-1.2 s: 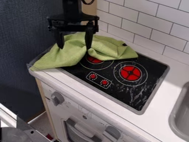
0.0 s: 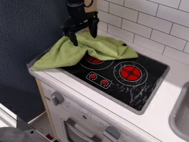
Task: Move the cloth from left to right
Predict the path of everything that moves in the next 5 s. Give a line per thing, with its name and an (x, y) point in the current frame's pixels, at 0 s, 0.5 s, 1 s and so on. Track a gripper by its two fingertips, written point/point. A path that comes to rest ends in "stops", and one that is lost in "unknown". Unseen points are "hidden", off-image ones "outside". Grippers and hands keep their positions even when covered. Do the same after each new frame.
green cloth: (82, 51) (82, 51) (82, 52) (86, 54) (102, 65) (118, 76) (133, 82) (148, 87) (149, 86) (148, 88) (148, 88)
black gripper: (76, 46)/(95, 38) (79, 46)/(92, 40) (82, 47)/(90, 43) (90, 49)/(94, 47) (116, 61)/(121, 58) (140, 71)/(146, 69) (157, 77)/(165, 76) (174, 82)/(185, 83) (161, 67)/(184, 77) (138, 48)/(162, 56) (115, 26)/(141, 31)

